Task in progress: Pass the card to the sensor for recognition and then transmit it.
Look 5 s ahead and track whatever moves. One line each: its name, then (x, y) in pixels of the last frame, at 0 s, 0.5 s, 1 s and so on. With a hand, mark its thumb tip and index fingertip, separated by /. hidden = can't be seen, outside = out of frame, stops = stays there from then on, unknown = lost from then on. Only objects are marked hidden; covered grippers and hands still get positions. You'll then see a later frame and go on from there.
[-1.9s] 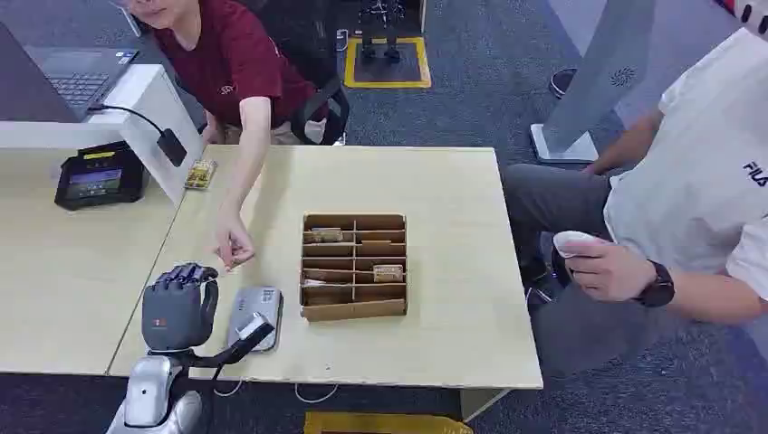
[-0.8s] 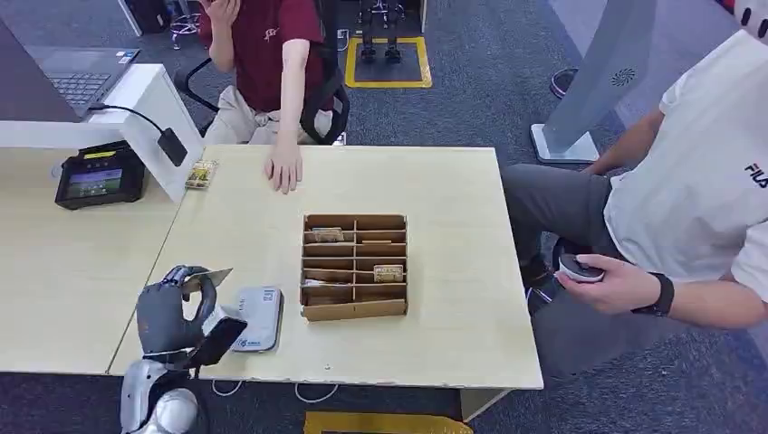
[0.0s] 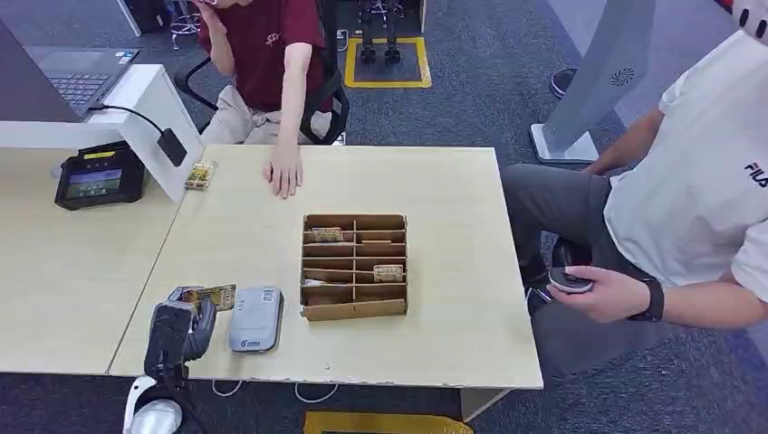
gold patterned card: (210, 297) (209, 299) (212, 314) (222, 319) (224, 321) (224, 320) (224, 319) (224, 319) (227, 315) (234, 307) (239, 305)
left robot hand: (206, 300)/(193, 289) (204, 301)/(192, 290) (210, 314)/(196, 306) (220, 321)/(204, 312) (222, 323)/(206, 313) (221, 321)/(207, 311) (220, 320)/(208, 308) (220, 319)/(209, 307) (226, 315)/(217, 304) (240, 307)/(235, 295) (243, 306)/(237, 293)
right hand of person in maroon: (265, 181)/(275, 194) (262, 199)/(269, 215) stops
left hand of person in maroon: (203, 8)/(202, 1) (242, 135)/(236, 144) (244, 139)/(238, 146) (240, 141)/(235, 149) outside outside outside outside outside outside outside
hand of person in white, with wristwatch: (565, 270)/(548, 288) (558, 281)/(540, 295) (563, 275)/(545, 290) (564, 267)/(546, 283) (563, 264)/(545, 281) (560, 265)/(544, 283) (558, 266)/(542, 285) (558, 265)/(539, 282) (558, 264)/(538, 280) (558, 264)/(539, 279) (558, 238)/(537, 255)

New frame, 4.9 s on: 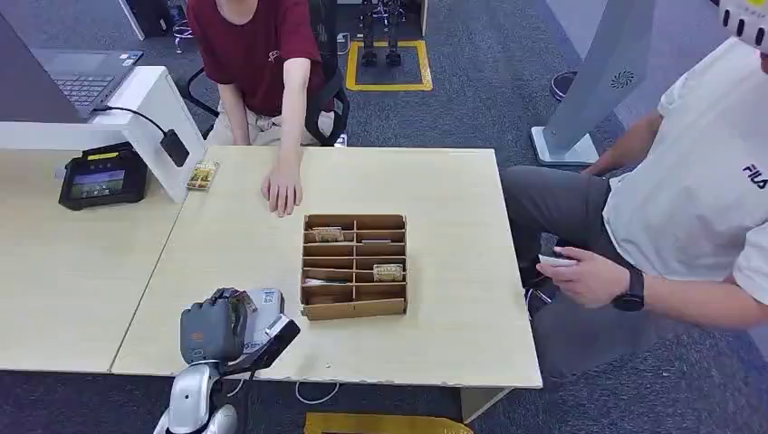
gold patterned card: (236, 305) (250, 308) (190, 241) (157, 195) (170, 199) (175, 202) (196, 185) (216, 168) hidden hidden hidden
left robot hand: (242, 305)/(238, 293) (246, 311)/(233, 297) (189, 244)/(168, 232) (158, 199)/(130, 187) (163, 206)/(145, 189) (166, 210)/(151, 193) (178, 218)/(155, 179) (200, 240)/(171, 176) (247, 313)/(232, 235) (272, 374)/(288, 304) (283, 377)/(302, 310)
right hand of person in maroon: (264, 198)/(272, 212) (264, 197)/(272, 212) (246, 179)/(248, 194) (208, 148)/(200, 167) (190, 175)/(193, 188) (192, 188)/(198, 199) (210, 174)/(208, 185) (223, 159)/(215, 168) (210, 146)/(210, 155) (220, 130)/(221, 140) (219, 135)/(216, 143)
hand of person in white, with wristwatch: (556, 249)/(538, 266) (568, 193)/(535, 209) (539, 174)/(504, 185) (521, 164)/(485, 173) (523, 165)/(487, 175) (526, 167)/(490, 178) (578, 167)/(544, 173) (636, 167)/(605, 168) (651, 176)/(634, 177) (619, 180)/(599, 185) (594, 184)/(570, 191)

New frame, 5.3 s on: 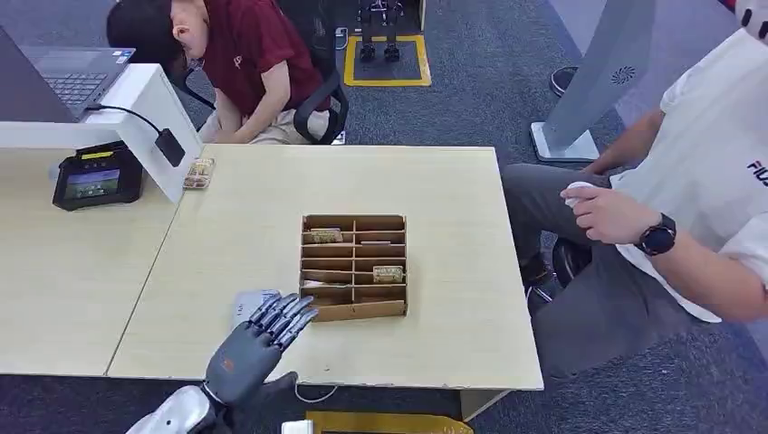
left robot hand: (296, 375)/(317, 312) (300, 328)/(307, 261) (299, 319)/(303, 252) (311, 326)/(314, 255) (315, 325)/(318, 254) (329, 325)/(335, 253) (333, 324)/(341, 254) (331, 323)/(339, 255) (332, 323)/(340, 255) (332, 324)/(341, 255) (334, 320)/(343, 250)
right hand of person in maroon: (217, 139)/(214, 146) (196, 89)/(187, 95) (209, 75)/(199, 77) (209, 73)/(199, 76) (209, 73)/(200, 76) (211, 75)/(201, 77) (206, 67)/(197, 68) (198, 52)/(190, 52) (215, 23)/(200, 29) (223, 14)/(209, 18) (223, 14)/(207, 19)
left hand of person in maroon: outside outside outside outside outside outside outside (215, 133)/(206, 140) (216, 46)/(206, 54) (219, 20)/(211, 28) (219, 20)/(210, 27)
hand of person in white, with wristwatch: (586, 187)/(562, 194) (588, 179)/(564, 185) (604, 166)/(582, 170) (607, 156)/(586, 161) (601, 153)/(578, 158) (587, 159)/(564, 164) (581, 161)/(557, 167) (579, 163)/(555, 169) (588, 154)/(565, 159) stops

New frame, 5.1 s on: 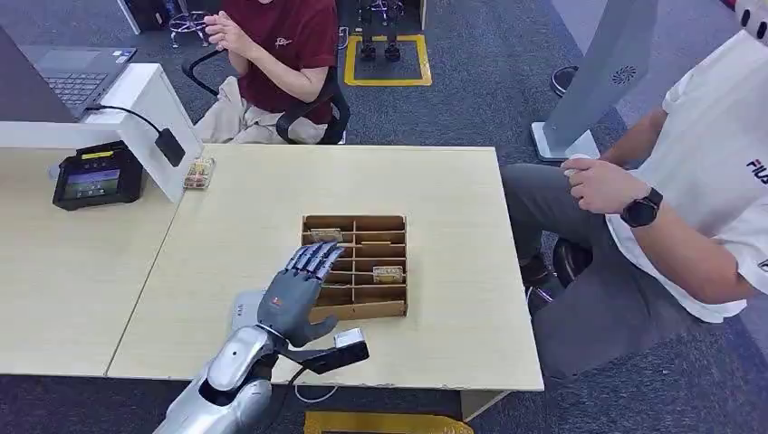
gold patterned card: (326, 285) (326, 285) (326, 285) (326, 289) (262, 241) (197, 192) (137, 152) (96, 146) (55, 139) (108, 167) (134, 170)
cardboard divider box: (354, 266) (354, 266) (354, 266) (353, 270) (351, 274) (349, 277) stops
left robot hand: (335, 319)/(343, 248) (335, 319)/(342, 248) (335, 319)/(342, 248) (325, 297)/(332, 285) (256, 244)/(259, 231) (187, 191)/(185, 176) (124, 147)/(118, 131) (87, 141)/(79, 126) (49, 134)/(40, 121) (106, 169)/(100, 153) (136, 173)/(131, 156)
right hand of person in maroon: (222, 14)/(206, 19) (223, 17)/(208, 18) (223, 17)/(209, 19) (221, 18)/(205, 23) (219, 21)/(204, 25) (217, 23)/(203, 28) (212, 33)/(197, 36) (190, 75)/(173, 67) (168, 116)/(150, 97) (128, 158)/(119, 151) (160, 165)/(152, 164)
left hand of person in maroon: (218, 20)/(209, 28) (218, 22)/(210, 28) (218, 22)/(210, 28) (217, 23)/(209, 30) (216, 25)/(208, 32) (215, 27)/(208, 34) (214, 39)/(208, 46) (218, 88)/(212, 95) (222, 138)/(215, 144) (222, 139)/(215, 145) outside
hand of person in white, with wristwatch: (586, 159)/(562, 165) (584, 168)/(562, 175) (586, 174)/(563, 180) (587, 175)/(565, 181) (624, 150)/(599, 157) (661, 125)/(633, 132) (676, 113)/(646, 121) (608, 149)/(577, 160) (540, 186)/(508, 200) (556, 162)/(522, 174) (562, 157)/(524, 162)

